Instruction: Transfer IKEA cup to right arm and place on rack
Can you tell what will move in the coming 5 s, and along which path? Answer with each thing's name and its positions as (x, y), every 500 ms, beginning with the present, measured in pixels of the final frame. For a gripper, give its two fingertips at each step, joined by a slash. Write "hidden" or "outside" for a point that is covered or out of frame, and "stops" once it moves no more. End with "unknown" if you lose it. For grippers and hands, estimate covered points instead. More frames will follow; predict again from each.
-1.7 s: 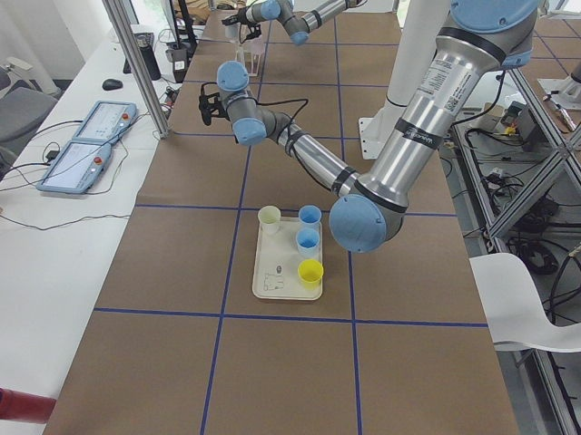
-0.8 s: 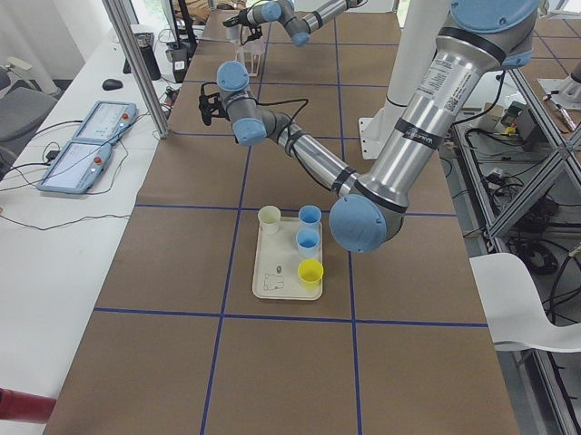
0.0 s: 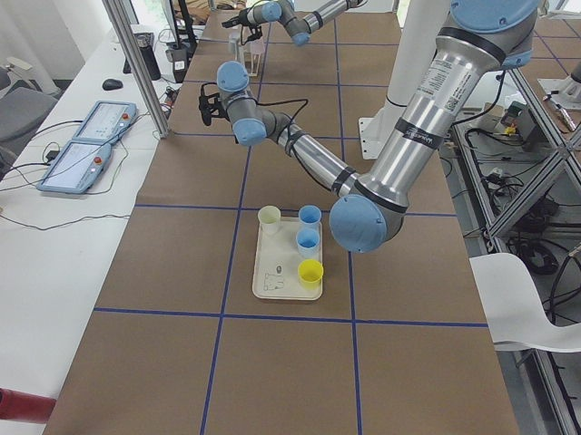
cream cup: (270, 219) (270, 219) (270, 219) (270, 219) (270, 219) (270, 219) (270, 219) (270, 218) (259, 201) (243, 162) (231, 114)
robot's left gripper: (238, 140)/(234, 116) (237, 142)/(234, 118) (233, 170)/(234, 146) (242, 209)/(247, 184) (261, 237)/(266, 214) (271, 236)/(274, 214) (270, 230)/(272, 220) (272, 225)/(272, 224) (262, 211)/(262, 211) (242, 167)/(242, 166) (237, 118)/(237, 118)
robot's right gripper: (237, 21)/(225, 26) (235, 21)/(223, 23) (240, 34)/(226, 26) (248, 49)/(234, 35) (262, 65)/(250, 54) (270, 67)/(259, 58) (269, 68)/(258, 58) (269, 68)/(258, 58) (264, 70)/(253, 58) (260, 76)/(247, 63) (258, 83)/(244, 72)

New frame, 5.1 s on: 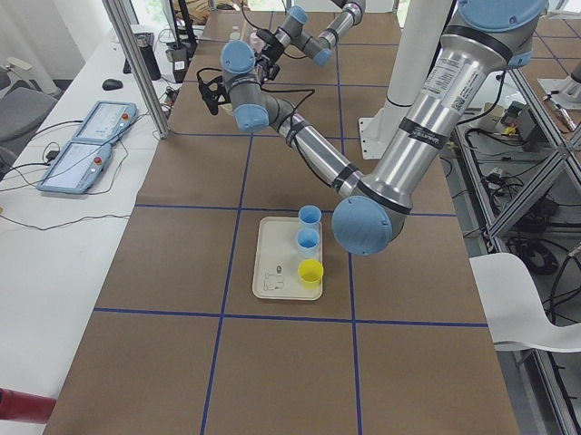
robot's left gripper: (236, 111)/(236, 111) (248, 92)/(248, 92) (259, 85)/(259, 85) (263, 84)/(263, 83) stops
robot's right gripper: (260, 86)/(246, 75) (269, 88)/(252, 78) (275, 89)/(256, 79) (276, 89)/(257, 78) stops

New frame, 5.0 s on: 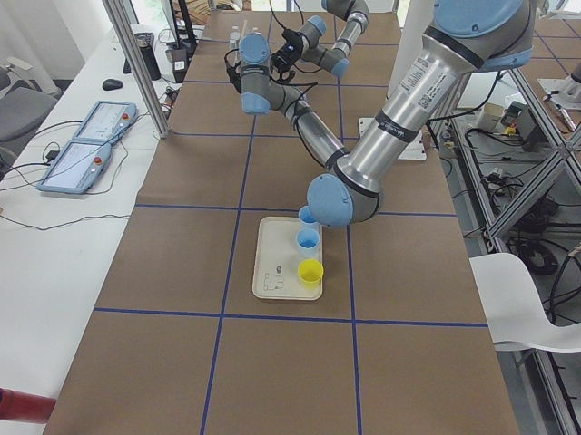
cream cup: hidden hidden hidden hidden hidden (247, 57) (248, 43) (250, 28) (251, 28) (252, 30) (253, 33)
robot's left gripper: (265, 81)/(265, 80) (265, 81)/(265, 80) (268, 86)/(262, 74) (266, 94)/(256, 71) (259, 125)/(252, 101) (254, 147)/(248, 124) stops
robot's right gripper: (272, 88)/(257, 74) (269, 86)/(256, 73) (267, 85)/(256, 73) (266, 86)/(255, 75) (259, 82)/(249, 70) (254, 63)/(244, 52) (250, 42)/(240, 35) (252, 22)/(244, 22) (256, 15)/(248, 19) (256, 20)/(249, 25) (257, 23)/(249, 28)

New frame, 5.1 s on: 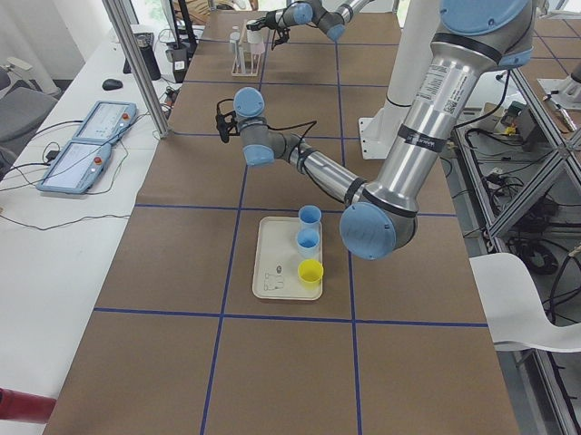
cream cup: (253, 34) (254, 36) (255, 38) (255, 40) (256, 49) stops
robot's left gripper: (254, 148)/(248, 125) (254, 148)/(248, 125) (254, 148)/(248, 125) (254, 148)/(248, 125) (254, 148)/(248, 125) (254, 149)/(248, 125) (249, 160)/(246, 136) (250, 191)/(250, 166) (262, 228)/(266, 204) (281, 263)/(287, 237) (299, 292)/(304, 265)
robot's right gripper: (257, 24)/(250, 29) (257, 26)/(249, 30) (257, 27)/(250, 32) (257, 28)/(249, 34) (259, 27)/(249, 35) (258, 29)/(247, 35) (262, 44)/(249, 39) (268, 62)/(255, 48) (269, 71)/(260, 57) (272, 77)/(264, 66) (276, 81)/(267, 70)

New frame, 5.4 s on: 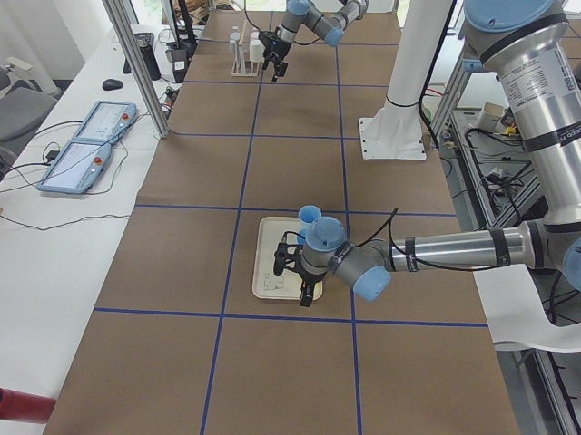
yellow cup: (310, 274) (310, 274) (310, 274) (310, 274) (310, 274) (309, 273) (305, 269) (265, 238) hidden hidden hidden
robot's left gripper: (303, 300)/(307, 273) (304, 299)/(308, 274) (301, 294)/(304, 274) (302, 287)/(304, 276) (305, 284)/(307, 274) (306, 280)/(306, 278) (302, 275)/(302, 275) (263, 253)/(263, 253) (230, 193)/(230, 192) (225, 133)/(224, 132) (248, 100)/(248, 99)
robot's right gripper: (275, 83)/(266, 71) (275, 83)/(266, 71) (275, 83)/(266, 71) (276, 84)/(267, 72) (276, 85)/(267, 73) (276, 85)/(267, 73) (275, 84)/(265, 73) (266, 81)/(257, 68) (253, 87)/(243, 75) (252, 89)/(239, 76) (265, 97)/(248, 84)

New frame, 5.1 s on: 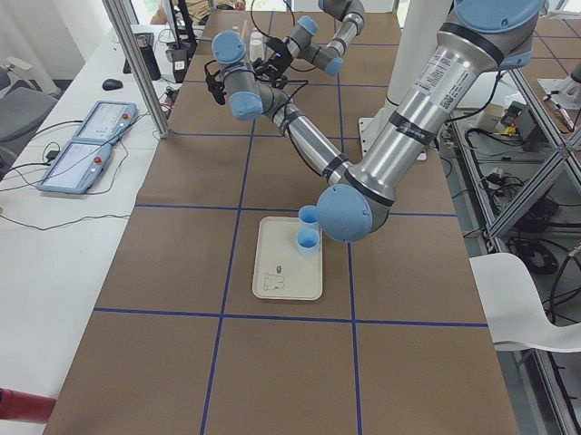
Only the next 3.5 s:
robot's left gripper: (252, 98)/(252, 97) (260, 94)/(260, 93) (264, 91)/(264, 91) (267, 91)/(267, 90) (269, 90)/(269, 89) (270, 90)/(269, 89) (270, 89)/(270, 89) (272, 90)/(269, 84)
robot's right gripper: (266, 97)/(250, 85) (272, 96)/(254, 84) (275, 97)/(257, 85) (276, 96)/(258, 84) (276, 96)/(259, 84) (275, 96)/(260, 86) stops

